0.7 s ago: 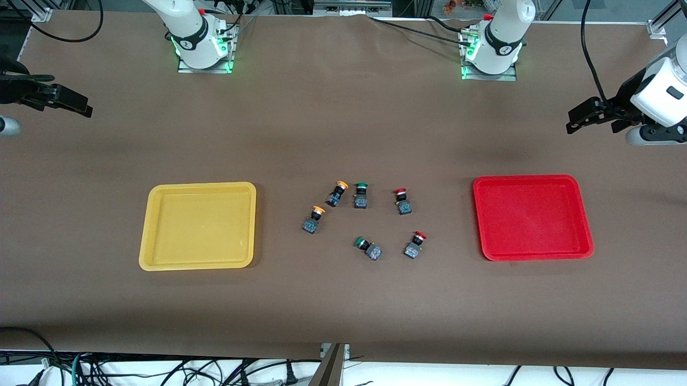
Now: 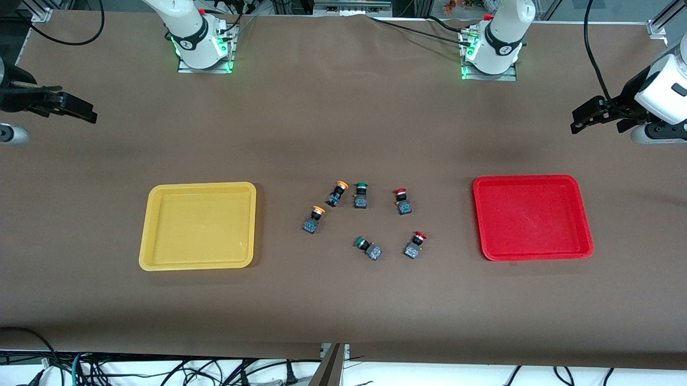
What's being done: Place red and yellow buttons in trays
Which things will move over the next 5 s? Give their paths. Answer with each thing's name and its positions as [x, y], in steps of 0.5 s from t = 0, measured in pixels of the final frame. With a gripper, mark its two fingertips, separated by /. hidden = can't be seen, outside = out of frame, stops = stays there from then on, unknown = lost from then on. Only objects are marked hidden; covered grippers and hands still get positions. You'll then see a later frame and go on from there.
yellow-capped button: [313, 220] [313, 220] [313, 220] [313, 220] [313, 220] [309, 222] [263, 227] [170, 224] hidden hidden hidden
robot's left gripper: [573, 130]/[616, 128] [565, 132]/[607, 131] [506, 172]/[541, 175] [440, 231]/[472, 238] [401, 236]/[429, 246] [400, 244]/[427, 255] [401, 251]/[417, 257] [420, 249]/[433, 254] [494, 224]/[506, 232] [511, 219]/[523, 227] [502, 215]/[527, 232]
robot's right gripper: [52, 115]/[95, 121] [107, 165]/[145, 167] [192, 200]/[223, 209] [272, 208]/[299, 219] [292, 218]/[318, 228] [303, 225]/[317, 230] [256, 235]/[269, 238] [162, 234]/[175, 235] [154, 224]/[166, 225] [158, 226]/[175, 227] [197, 224]/[226, 229]

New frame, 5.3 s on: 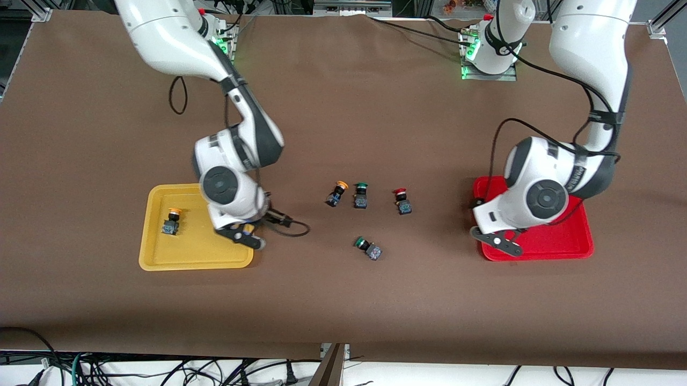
yellow-capped button: [337, 194] [337, 194] [337, 194] [333, 195] [275, 205] [222, 214] [216, 212] [221, 210] [229, 212] stops
red-capped button: [403, 202] [403, 202] [403, 202] hidden hidden hidden [557, 216] [549, 214] stops
robot's left gripper: [477, 211]/[506, 225] [426, 211]/[456, 212] [394, 215]/[421, 207] [390, 206]/[415, 198] [394, 206]/[405, 203] [447, 205]/[460, 202] [541, 211]/[553, 214] [539, 212]/[560, 220] [552, 204]/[583, 215] [584, 177]/[627, 187] [599, 180]/[644, 184]
robot's right gripper: [255, 212]/[282, 223] [303, 203]/[326, 218] [318, 192]/[340, 207] [324, 198]/[333, 204] [284, 215]/[293, 219] [211, 224]/[222, 227] [207, 219]/[217, 220] [209, 222]/[227, 224] [205, 231]/[235, 234] [150, 221]/[184, 222] [95, 167]/[136, 168]

